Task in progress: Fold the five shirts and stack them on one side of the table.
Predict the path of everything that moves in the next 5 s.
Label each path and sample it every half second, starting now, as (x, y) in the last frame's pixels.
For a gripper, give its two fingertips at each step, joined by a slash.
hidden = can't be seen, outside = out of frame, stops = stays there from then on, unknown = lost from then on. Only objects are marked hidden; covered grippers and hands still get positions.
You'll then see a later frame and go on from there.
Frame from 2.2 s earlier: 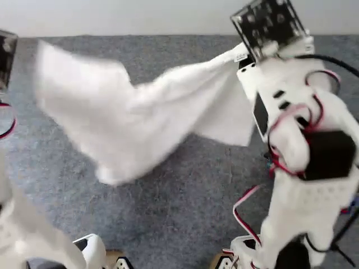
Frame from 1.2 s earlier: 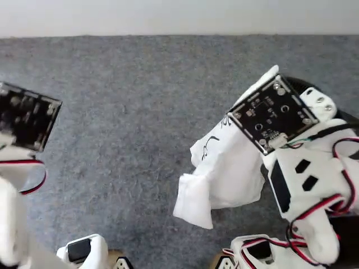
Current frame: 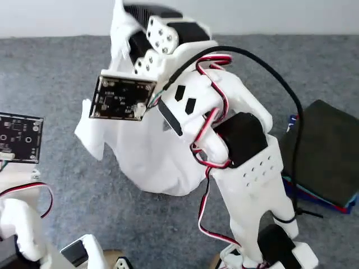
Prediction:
white printed T-shirt: (144, 128) (154, 160) (157, 162) (158, 163) stops
left gripper: (13, 185)/(8, 181) (20, 177)/(16, 173) (71, 155)/(80, 158) (95, 153)/(106, 160) (97, 155)/(109, 163) (97, 154)/(109, 162) (97, 153)/(109, 161) (97, 155)/(110, 162) (98, 156)/(110, 165) (99, 157)/(110, 166) (106, 161)/(119, 170)
right gripper: (129, 35)/(123, 7) (200, 133)/(203, 130) (210, 161)/(214, 160) (213, 168)/(217, 166) stops

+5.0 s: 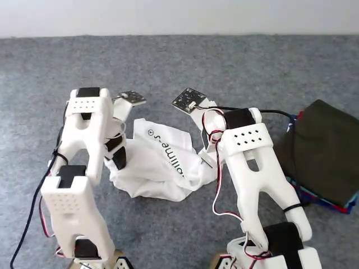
white printed T-shirt: (160, 163) (161, 163) (162, 163) (161, 163) (161, 163) (160, 163) (160, 163) (160, 163) (156, 160) (142, 142) (132, 112)
left gripper: (106, 161)/(119, 170) (108, 161)/(122, 171) (108, 166)/(118, 174) (107, 169)/(116, 176) (105, 171)/(117, 176) (105, 171)/(117, 177) (106, 171)/(115, 177) (105, 168)/(111, 170) (95, 155)/(97, 156) (58, 120)/(61, 121) outside
right gripper: (212, 166)/(216, 165) (212, 166)/(216, 165) (212, 166)/(216, 165) (212, 166)/(216, 165) (212, 166)/(216, 165) (212, 166)/(216, 165) (212, 166)/(216, 165) (212, 166)/(216, 165) (213, 158)/(217, 156) (227, 117)/(231, 113) (262, 86)/(268, 77)

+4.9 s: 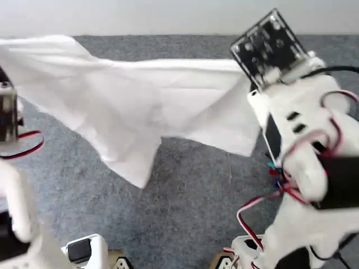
white printed T-shirt: (129, 103) (143, 149) (144, 187) (105, 189) (110, 194) (108, 200) (108, 202) (108, 202) (111, 196) (118, 181) (127, 162)
left gripper: outside outside outside (17, 72)/(14, 64) (21, 119)/(18, 115) (13, 158)/(10, 155) (12, 175)/(9, 172) (13, 175)/(10, 173) (15, 166)/(12, 163) (19, 143)/(17, 140) (30, 106)/(28, 103)
right gripper: (256, 80)/(261, 73) (287, 110)/(296, 92) (298, 136)/(310, 113) (241, 139)/(247, 134) (208, 131)/(219, 125) (149, 140)/(160, 134) (110, 149)/(123, 142) (101, 156)/(111, 151) (118, 144)/(122, 141) (159, 112)/(162, 109) (181, 89)/(184, 86)

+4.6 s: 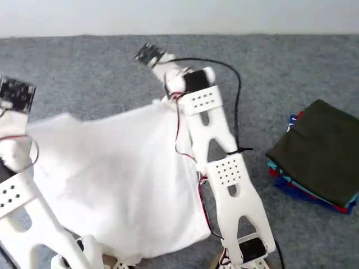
white printed T-shirt: (119, 178) (129, 158) (139, 138) (149, 118) (151, 133) (154, 149) (154, 152) (153, 156) (153, 159) stops
left gripper: (20, 138)/(18, 135) (33, 98)/(30, 95) (46, 58)/(43, 54) (58, 18)/(56, 13) (70, 78)/(71, 76) (82, 137)/(86, 139) (85, 163)/(88, 164) (88, 188)/(91, 189) (88, 207)/(92, 209) (78, 203)/(85, 206) (51, 200)/(58, 205)
right gripper: (167, 105)/(171, 103) (184, 84)/(188, 82) (201, 64)/(205, 61) (219, 43)/(223, 40) (226, 69)/(230, 67) (233, 96)/(237, 94) (235, 113)/(239, 111) (237, 130)/(241, 128) (237, 142)/(242, 140) (232, 132)/(241, 130) (218, 133)/(229, 132)

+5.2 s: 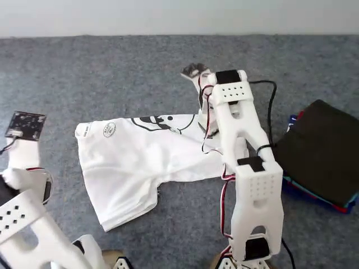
right gripper: (210, 137)/(220, 136) (226, 164)/(234, 161) (224, 135)/(235, 133) (218, 132)/(230, 130) (221, 129)/(233, 128) (225, 127)/(237, 126) (229, 121)/(240, 120) (233, 118)/(243, 117) (232, 128)/(242, 127) (231, 138)/(241, 136) (233, 134)/(242, 132)

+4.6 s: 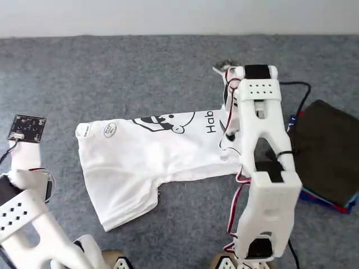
left gripper: (37, 197)/(44, 203) (37, 197)/(45, 203) (37, 197)/(45, 203) (38, 197)/(45, 203) (42, 198)/(50, 204) (66, 202)/(75, 206) (94, 205)/(104, 211) (119, 206)/(130, 217) (120, 206)/(128, 215) (120, 206)/(124, 209) (127, 210)/(132, 221)
right gripper: (231, 140)/(241, 138) (234, 132)/(242, 131) (237, 125)/(243, 123) (242, 123)/(246, 121) (251, 140)/(255, 138) (250, 147)/(257, 145) (252, 147)/(261, 145) stops

